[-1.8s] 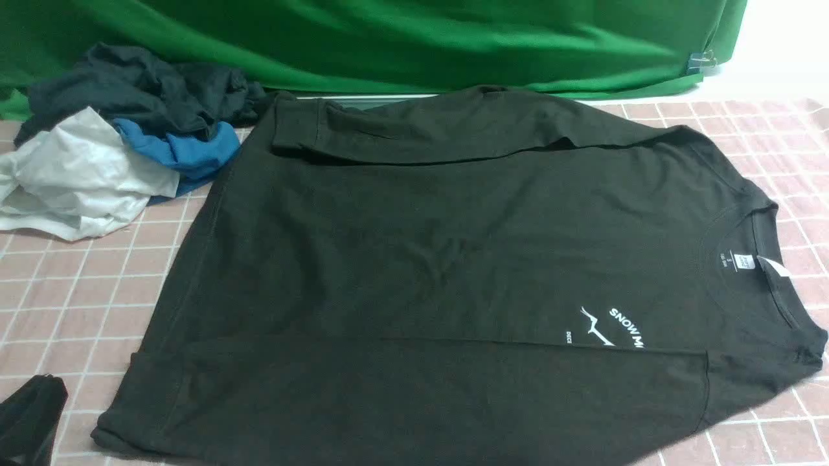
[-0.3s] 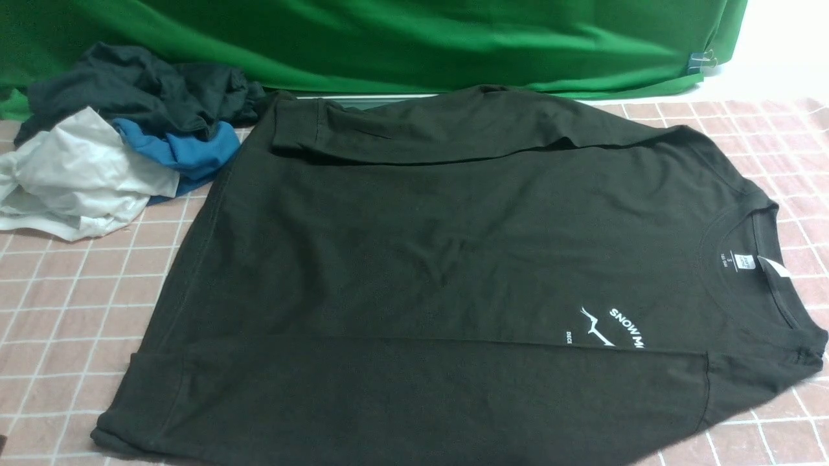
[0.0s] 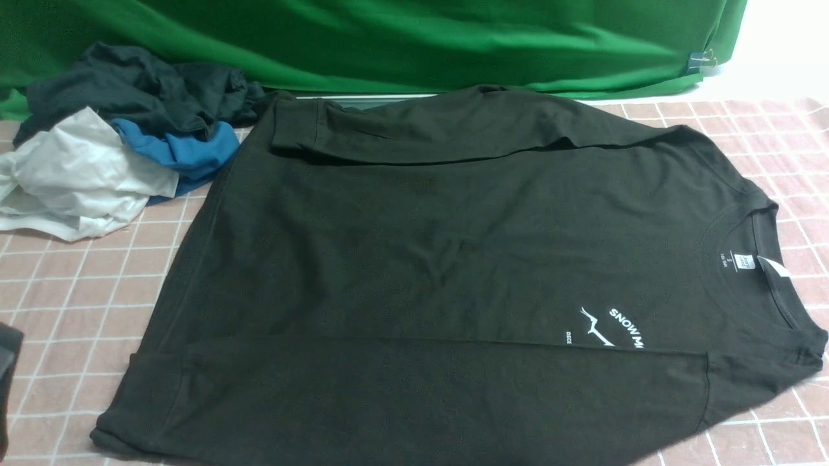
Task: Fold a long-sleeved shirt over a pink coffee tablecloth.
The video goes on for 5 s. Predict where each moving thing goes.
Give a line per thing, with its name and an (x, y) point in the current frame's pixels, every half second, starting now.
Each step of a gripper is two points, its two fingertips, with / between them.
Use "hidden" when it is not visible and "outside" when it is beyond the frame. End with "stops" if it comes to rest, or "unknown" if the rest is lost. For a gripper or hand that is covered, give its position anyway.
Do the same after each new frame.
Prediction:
robot's left gripper: outside/(0, 336) (178, 388)/(181, 389) (263, 383)/(265, 384) (231, 338)/(233, 339) (196, 359)/(199, 360) (183, 314)/(214, 339) (200, 354)/(212, 367) (198, 336)/(201, 338) (217, 197)/(220, 199) (226, 197)/(235, 203) (257, 142)/(285, 169)
robot's right gripper: outside outside outside outside outside (748, 375)/(755, 367) (745, 370)/(754, 361) (745, 370)/(754, 361) (741, 356)/(751, 346) (740, 353)/(751, 344) (811, 262)/outside

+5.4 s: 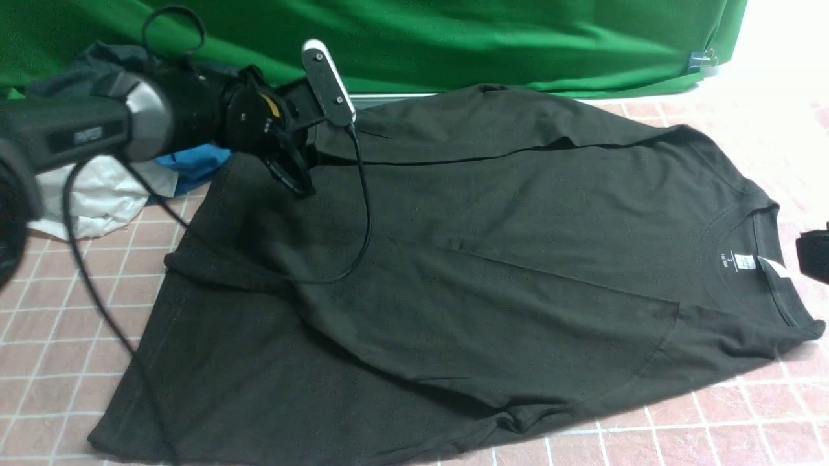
robot's left gripper: (298, 132)/(310, 159) (311, 132)/(322, 159) (309, 133)/(310, 135) (266, 157)/(267, 159) (229, 231)/(232, 238) (147, 320)/(212, 351) (100, 428)/(150, 438) (88, 414)/(137, 415) (89, 442)/(136, 442) (103, 417)/(108, 416) (94, 354)/(99, 354)
robot's right gripper: (815, 253)/outside (804, 262)/(828, 250) (796, 277)/(820, 266) (798, 287)/(822, 276) (798, 288)/(821, 273) (801, 300)/(824, 284) (784, 324)/(807, 307) (768, 322)/(790, 305) (765, 322)/(787, 304) (763, 321)/(787, 303) (750, 349)/(778, 347)

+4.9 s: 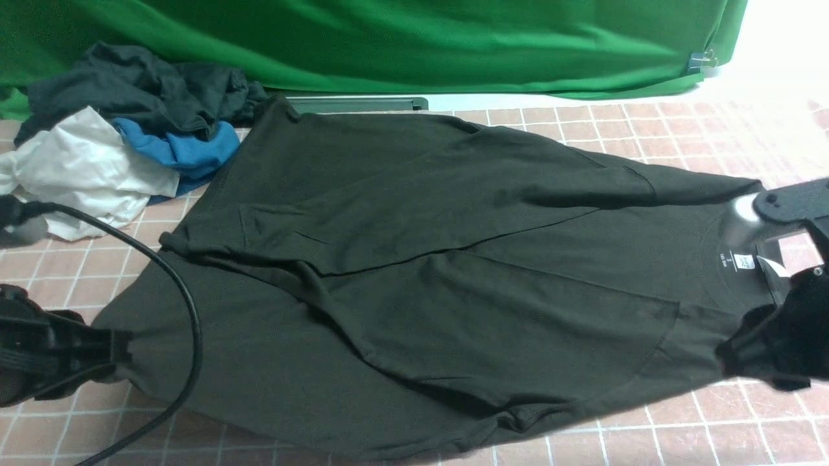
black long-sleeved shirt: (437, 280) (437, 279) (437, 278) (437, 279) (446, 300) (465, 311) (477, 263) (480, 246) (482, 239) stops
robot's left gripper: (96, 361)/(102, 361) (92, 344)/(98, 344) (95, 335)/(100, 335) (95, 335)/(100, 334) (108, 357)/(113, 356) (107, 308)/(112, 308) (169, 174)/(173, 173) (204, 130)/(209, 129) (195, 117)/(233, 113) (269, 92)/(270, 92) (256, 198)/(257, 198)
robot's right gripper: (730, 358)/(755, 349) (678, 387)/(707, 367) (646, 414)/(656, 375) (649, 409)/(654, 391) (675, 416)/(676, 414) (707, 383)/(708, 381) (684, 245)/(686, 244) (648, 180)/(651, 179) (600, 136)/(621, 127) (513, 182)/(514, 182) (548, 119)/(552, 118)

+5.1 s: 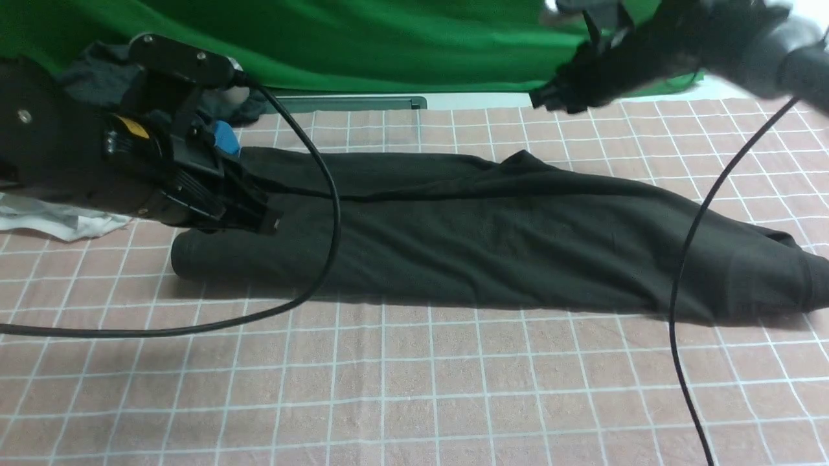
robot's left gripper: (254, 204)/(255, 205) (245, 207)/(247, 208) (248, 209)/(249, 209) (282, 207)/(283, 208) (345, 192)/(347, 194) (344, 196)/(346, 198) (344, 198)/(345, 200) stops
robot's right gripper: (544, 104)/(549, 102) (433, 218)/(434, 217) (495, 114)/(498, 113) (690, 87)/(702, 84) (753, 245)/(799, 248) (755, 268)/(768, 269) (783, 196)/(786, 195) (735, 256)/(774, 256) (748, 263)/(752, 263) (771, 197)/(775, 196) (758, 200)/(806, 199)

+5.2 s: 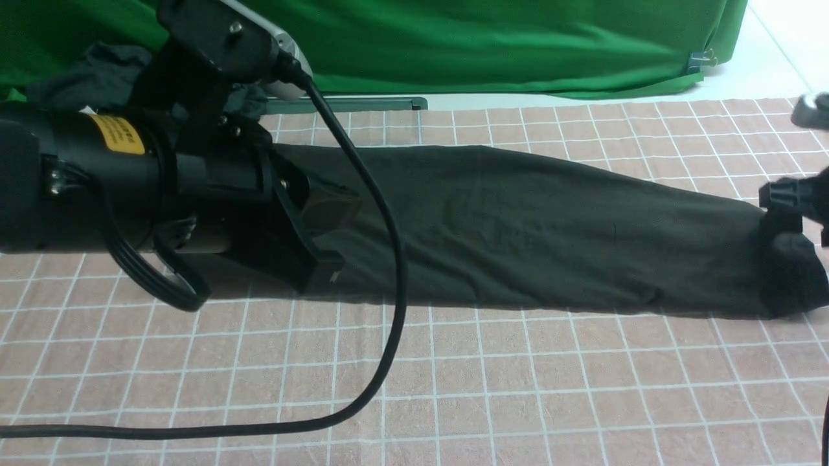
black long-sleeved shirt: (484, 234) (484, 234) (518, 232) (562, 226) (522, 226) (478, 228) (458, 235) (453, 238) stops
robot's left gripper: (343, 206)/(345, 207) (343, 207)/(345, 208) (308, 162)/(309, 164) (261, 131)/(263, 132) (267, 156)/(269, 157) (263, 156)/(265, 158) (263, 166)/(265, 168) (308, 174)/(310, 175) (318, 255)/(320, 255) (274, 160)/(275, 160) (123, 176)/(126, 177)
robot's right gripper: (767, 230)/(820, 237) (764, 257)/(811, 266) outside outside (525, 80)/(530, 81) (351, 139)/(357, 138) (288, 149)/(330, 153) (558, 147)/(561, 146) (583, 270)/(588, 270) (582, 192)/(603, 192) (567, 186)/(601, 188)

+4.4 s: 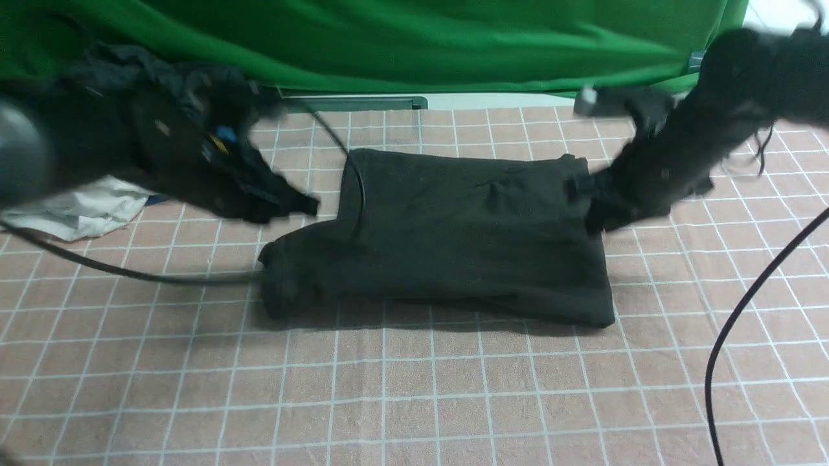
robot's left gripper: (283, 210)/(285, 210) (147, 146)/(150, 146) (65, 231)/(68, 232) (51, 255)/(54, 257) (33, 279)/(36, 280) (124, 375)/(126, 376) (143, 410)/(145, 411) (143, 412)/(145, 413) (137, 412)/(139, 413) stops
robot's right gripper: (590, 229)/(602, 228) (569, 182)/(607, 184) (560, 161)/(572, 160) (603, 101)/(634, 95) (753, 185)/(778, 181) outside outside outside outside outside outside

